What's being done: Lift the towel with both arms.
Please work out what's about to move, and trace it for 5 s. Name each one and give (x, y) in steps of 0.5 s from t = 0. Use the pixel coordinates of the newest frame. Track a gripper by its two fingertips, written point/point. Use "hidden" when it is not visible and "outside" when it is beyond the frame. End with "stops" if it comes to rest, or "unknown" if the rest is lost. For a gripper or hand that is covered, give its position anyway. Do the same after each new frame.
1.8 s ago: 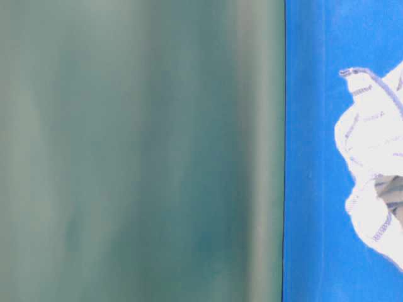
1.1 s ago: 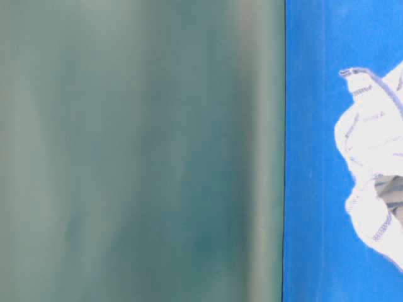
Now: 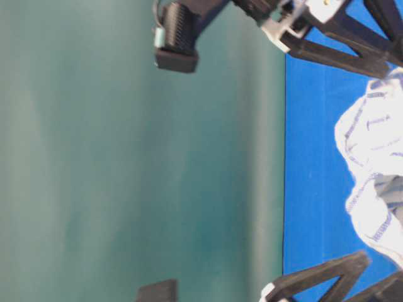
white towel with blue stripes: (382, 166) (380, 164) (352, 167) (212, 179) (76, 185) (5, 181) (157, 176) (367, 172) (369, 167) stops
left gripper: (369, 257)/(402, 274) (391, 254)/(402, 261) (358, 250)/(362, 254) (202, 263)/(207, 267) outside outside outside outside outside (287, 245)/(319, 267) (375, 247)/(402, 267)
right gripper: (388, 74)/(402, 64) (399, 80)/(402, 74) (337, 97)/(340, 93) (176, 108)/(184, 101) outside outside outside outside outside (267, 94)/(288, 87) (383, 80)/(402, 75)

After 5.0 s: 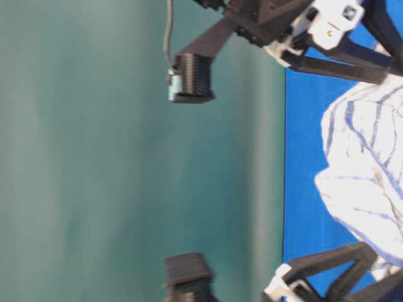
white towel with blue stripes: (370, 166) (372, 168) (367, 174) (198, 189) (35, 199) (29, 194) (161, 202) (293, 210) (377, 215) stops
left gripper: (376, 248)/(402, 268) (390, 251)/(402, 262) (384, 257)/(389, 261) outside outside outside outside outside (153, 266)/(160, 274) (315, 290)/(326, 301) (396, 278)/(402, 301)
right gripper: (384, 81)/(402, 75) (388, 83)/(402, 78) (366, 93)/(373, 88) outside outside outside outside outside (116, 138)/(125, 133) (294, 141)/(300, 137) (402, 150)/(402, 147)

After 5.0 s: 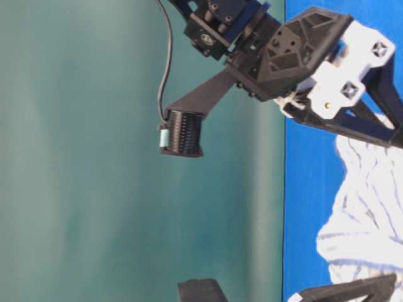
white towel with blue stripes: (377, 215) (377, 215) (374, 209) (205, 203) (71, 194) (29, 184) (174, 179) (373, 174) stops
left gripper: (397, 277)/(402, 301) (392, 276)/(402, 301) (379, 293)/(386, 300) (156, 267)/(162, 273) (19, 250)/(24, 257) outside outside outside outside outside (334, 221)/(357, 239)
right gripper: (402, 150)/(402, 147) (402, 152)/(402, 148) (368, 151)/(374, 145) (172, 136)/(177, 130) (51, 126)/(56, 121) outside outside outside outside outside (331, 89)/(344, 81)

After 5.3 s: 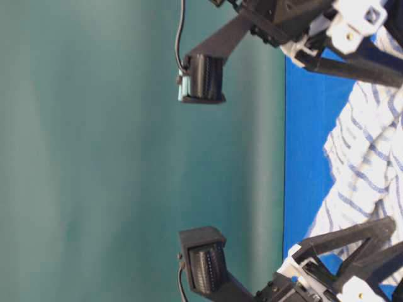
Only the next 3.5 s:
white towel with blue stripes: (373, 174) (374, 174) (349, 180) (215, 202) (96, 202) (202, 191) (308, 179) (374, 172)
left gripper: (395, 222)/(402, 242) (402, 225)/(402, 229) (349, 238)/(353, 239) (143, 250)/(149, 256) outside outside outside outside
right gripper: (402, 85)/(402, 75) (402, 92)/(402, 87) (350, 99)/(356, 94) (160, 118)/(166, 113) outside outside outside outside

